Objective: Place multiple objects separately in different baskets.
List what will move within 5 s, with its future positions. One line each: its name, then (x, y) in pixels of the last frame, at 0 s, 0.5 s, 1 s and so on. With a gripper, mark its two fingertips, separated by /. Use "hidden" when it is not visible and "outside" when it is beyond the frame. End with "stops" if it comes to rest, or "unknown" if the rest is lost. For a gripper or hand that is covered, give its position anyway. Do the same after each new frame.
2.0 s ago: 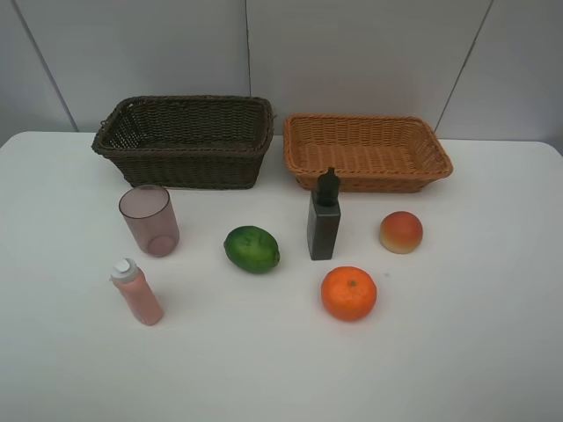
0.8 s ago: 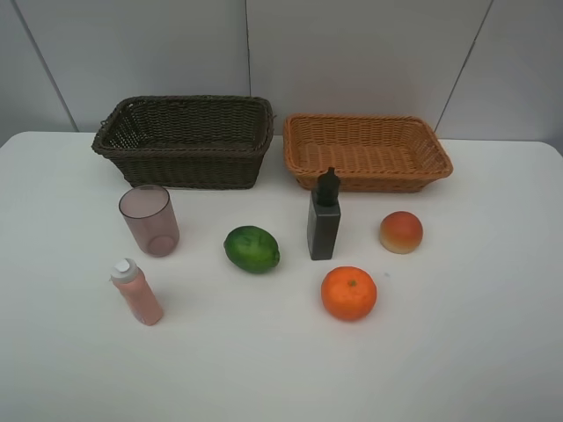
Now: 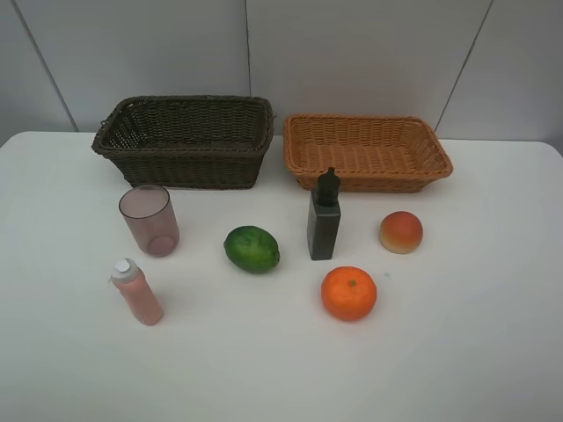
red-yellow peach: (401, 232) (401, 232) (401, 232) (401, 232) (401, 232) (400, 228) (401, 234) (401, 234) (401, 234) (402, 233) (408, 215)
black robot gripper: outside outside outside (448, 205)/(517, 204) (402, 214)/(461, 209) (391, 207)/(448, 204) (387, 201)/(445, 201) (370, 217)/(426, 216) (373, 232)/(428, 231) (376, 241)/(427, 239) (386, 222)/(430, 218)

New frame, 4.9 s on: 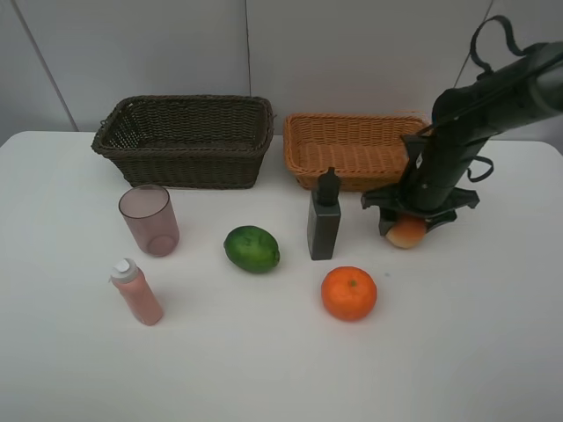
red-yellow peach: (406, 228) (421, 153) (393, 151) (367, 154) (369, 157) (369, 157) (369, 157) (369, 157) (369, 157) hidden hidden
black robot gripper: (384, 234)/(427, 230) (396, 163)/(446, 154) (370, 158)/(413, 151) (348, 152)/(395, 149) (344, 134)/(400, 132) (325, 165)/(390, 160) (312, 185)/(377, 179) (300, 206)/(364, 198) (297, 215)/(354, 208) (307, 213)/(347, 208) (313, 205)/(339, 202)

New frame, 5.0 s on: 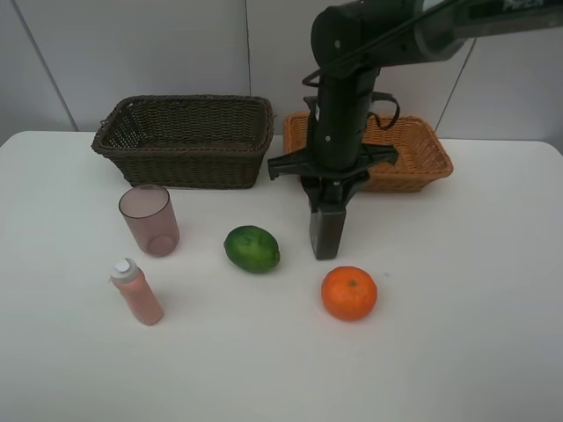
dark rectangular bottle: (327, 217) (303, 144) (258, 65) (228, 66) (221, 109) (225, 129) (225, 135) stops
black robot gripper: (315, 211)/(341, 208) (292, 131)/(319, 128) (249, 56)/(274, 55) (221, 66)/(241, 63) (214, 115)/(234, 108) (218, 130)/(238, 122) (223, 105)/(264, 93) (266, 110)/(313, 106) (275, 220)/(299, 188) (250, 262)/(275, 220) (244, 268)/(271, 225)

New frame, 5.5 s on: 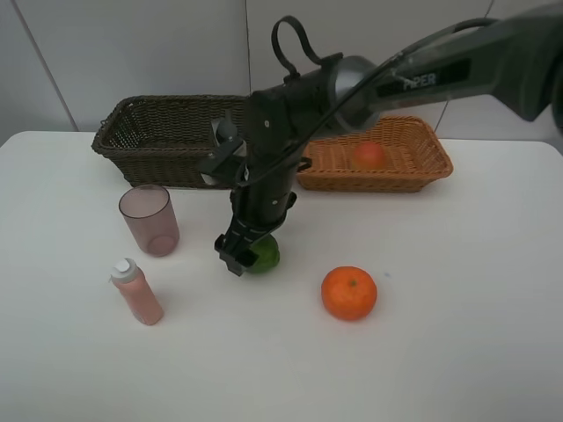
red-yellow peach: (369, 157) (369, 157) (369, 157) (369, 157) (369, 157) (369, 157) (369, 157) (367, 157) (355, 156) stops
green lime: (252, 249) (252, 249) (258, 242) (256, 241) (310, 191) (364, 141) (407, 119) (407, 138) (393, 149) (389, 149) hidden
black robot gripper: (238, 273)/(267, 229) (247, 278)/(268, 233) (249, 268)/(267, 234) (247, 267)/(265, 232) (296, 212)/(323, 190) (344, 157)/(382, 147) (386, 130)/(424, 129) (387, 148)/(424, 148) (378, 152)/(427, 155) (364, 145)/(418, 145) (341, 215)/(404, 205)

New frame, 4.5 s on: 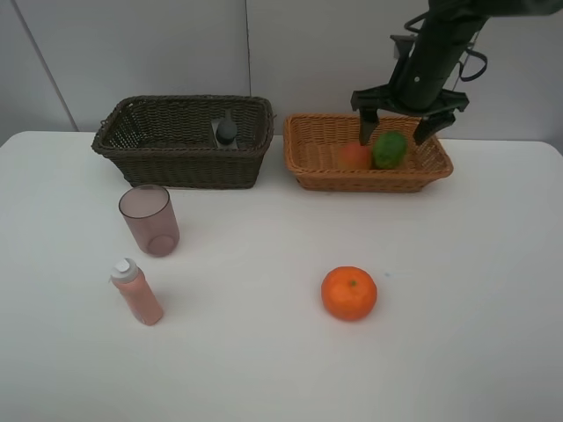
orange tangerine: (348, 293) (348, 293) (348, 293) (348, 293) (348, 293) (348, 293) (348, 293) (350, 293) (351, 287) (348, 248) (345, 209)
black robot gripper: (363, 144)/(418, 144) (341, 216)/(403, 206) (325, 244)/(391, 240) (315, 267)/(384, 268) (318, 276)/(387, 282) (318, 284)/(386, 290) (316, 291)/(383, 294) (318, 297)/(381, 298) (320, 296)/(379, 294) (317, 260)/(376, 252) (314, 224)/(374, 211)

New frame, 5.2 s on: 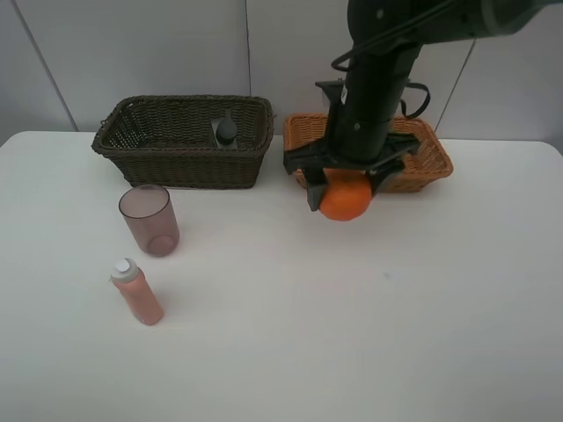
orange tangerine: (344, 193) (329, 129) (321, 125) (322, 136) (314, 147) (309, 156) stops
black robot gripper: (313, 209)/(373, 194) (303, 137)/(354, 131) (296, 131)/(343, 127) (302, 135)/(350, 129) (301, 133)/(351, 127) (294, 133)/(350, 126) (290, 147)/(354, 134) (398, 171)/(462, 160) (534, 189)/(561, 189) outside outside

